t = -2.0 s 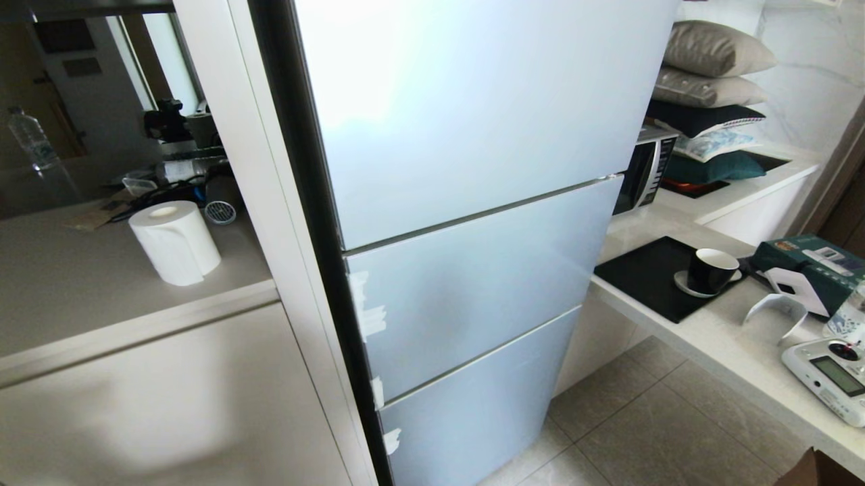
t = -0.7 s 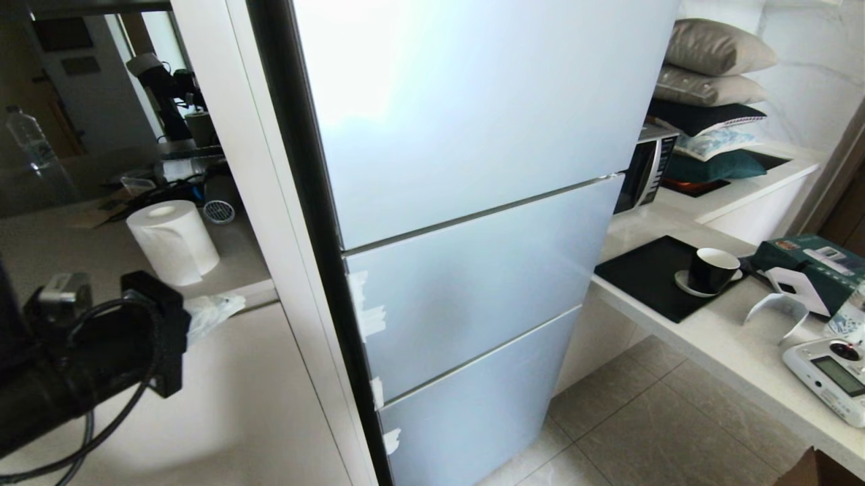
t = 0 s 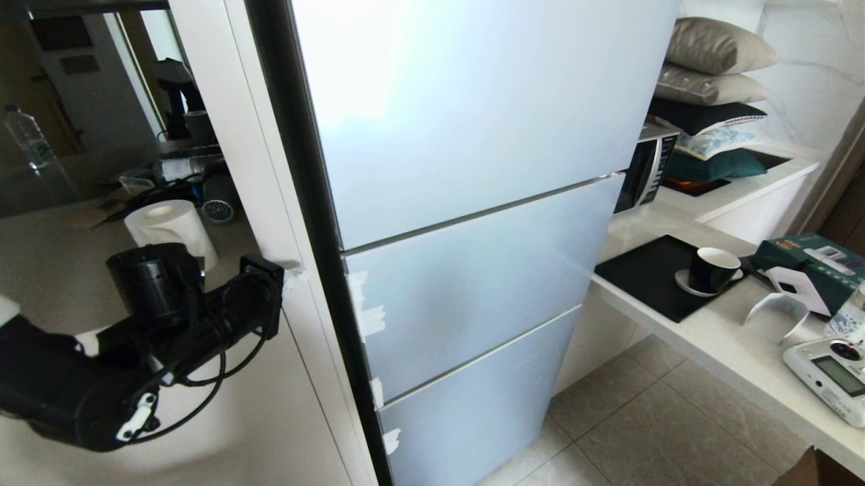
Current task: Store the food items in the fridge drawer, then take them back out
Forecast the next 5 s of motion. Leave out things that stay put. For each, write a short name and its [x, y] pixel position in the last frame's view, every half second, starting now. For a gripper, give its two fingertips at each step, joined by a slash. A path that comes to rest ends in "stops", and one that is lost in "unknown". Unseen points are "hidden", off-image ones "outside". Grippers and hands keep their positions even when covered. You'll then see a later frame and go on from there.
silver middle fridge door: [477, 282] [477, 282] [477, 282] [477, 282] [478, 282] [480, 282] [487, 289] [493, 300] [484, 291] [477, 282] [478, 283]
robot's left gripper: [300, 269]/[301, 267] [317, 259]/[317, 257] [324, 254]/[324, 252] [335, 254]/[336, 253] [352, 264]/[353, 262] [364, 277]/[364, 275] [373, 287]/[374, 285] [372, 311]/[373, 309] [355, 317]/[356, 315] [331, 275]/[332, 274] [338, 270]/[339, 269]

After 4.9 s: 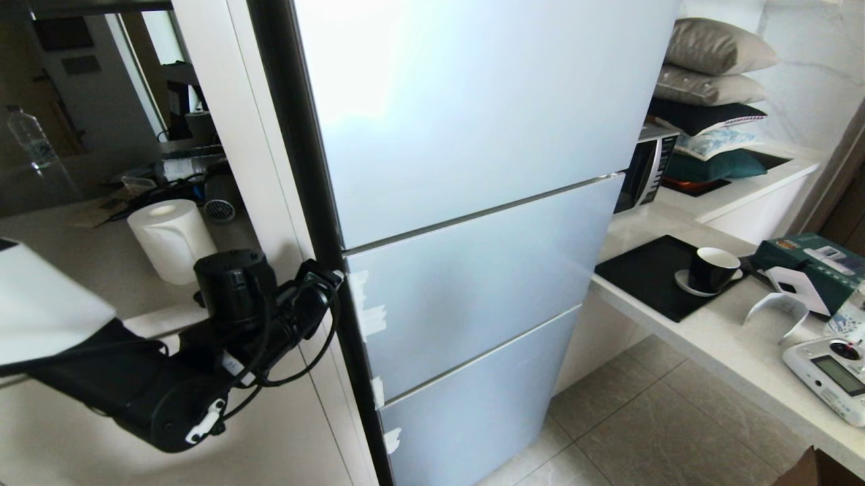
silver middle fridge door: [477, 282] [482, 286] [488, 292] [501, 303] [520, 318] [556, 341] [605, 349] [660, 350] [716, 351] [727, 345] [730, 339]
robot's left gripper: [337, 270]/[338, 268] [351, 276]/[352, 274] [371, 293]/[372, 292] [395, 319]/[396, 317] [424, 342]/[426, 341] [465, 388]/[467, 387] [459, 388]/[462, 388] [275, 205]/[278, 204] outside outside outside

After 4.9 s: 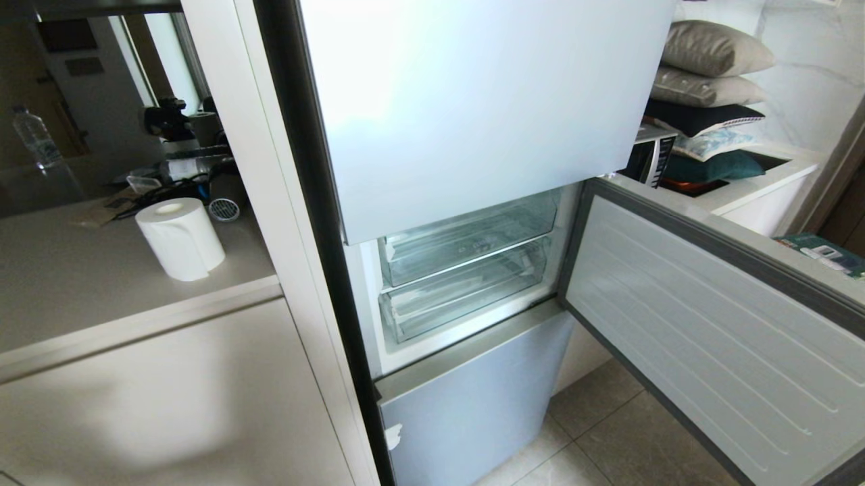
silver middle fridge door: [730, 340] [731, 335] [731, 335] [743, 339] [754, 343] [797, 352] [841, 362] [842, 357] [845, 346] [846, 327] [847, 308]
clear plastic fridge drawer: [465, 289] [465, 289] [465, 289] [478, 289] [492, 289] [558, 298] [624, 308] [627, 303] [630, 297] [635, 285] [639, 273]

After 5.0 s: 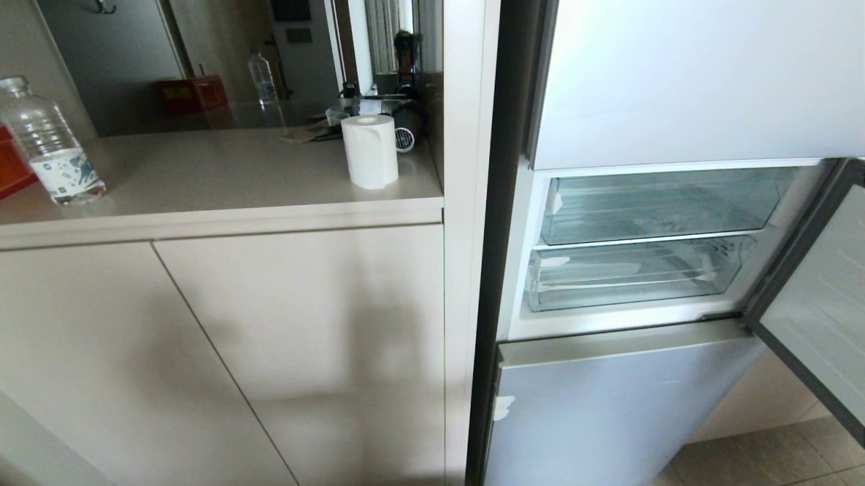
silver middle fridge door: [847, 308] [850, 298] [852, 289] stops
robot's right gripper: outside outside outside [761, 336]/[764, 337] [608, 296]/[639, 294] [565, 283]/[606, 273] [545, 283]/[592, 272] [538, 285]/[586, 273] [543, 276]/[593, 266] [545, 271]/[596, 263] [543, 265]/[595, 259]

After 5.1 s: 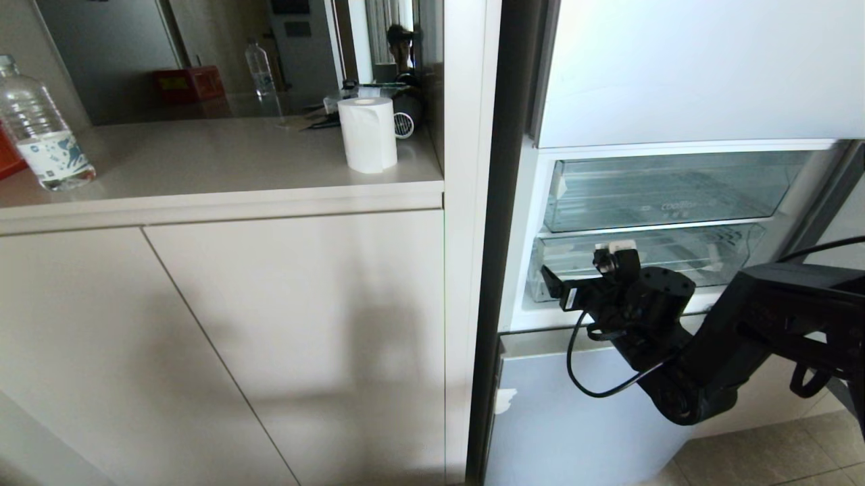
clear plastic fridge drawer: [643, 263] [643, 263] [643, 263] [643, 263] [644, 264] [649, 268] [664, 280] [667, 282] [668, 282] [668, 282] [673, 289]
robot's right gripper: [543, 265]/[595, 259] [537, 262]/[588, 255] [529, 264]/[579, 257] [532, 261]/[557, 258] [536, 256]/[537, 256] [543, 277]/[544, 277] [555, 311]/[562, 309] [562, 326]/[602, 319] [637, 273]/[699, 270] [649, 250]/[712, 249] [625, 251]/[680, 249]

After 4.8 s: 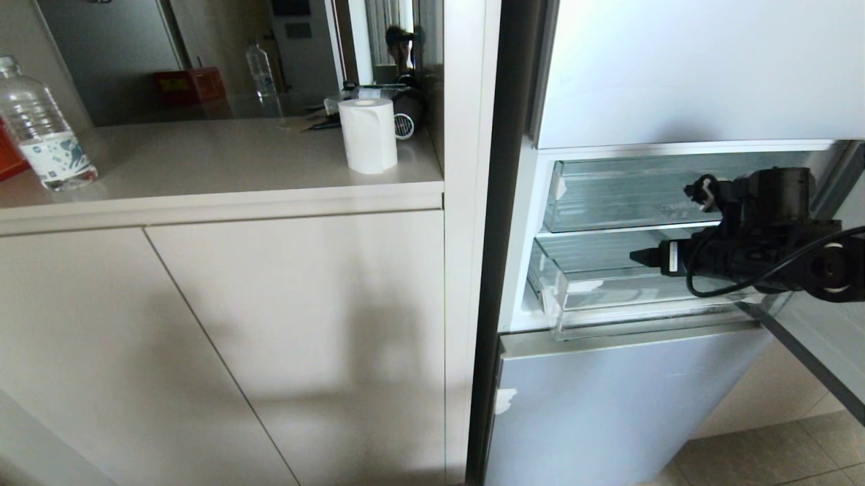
clear plastic fridge drawer: [668, 282] [681, 298] [695, 315] [701, 322] stops
robot's right gripper: [634, 250]/[692, 248] [624, 269]/[679, 267] [652, 285]/[712, 286] [678, 305]/[744, 309] [688, 326]/[756, 329] [693, 316]/[759, 321] [710, 285]/[779, 290] [824, 326]/outside outside outside outside

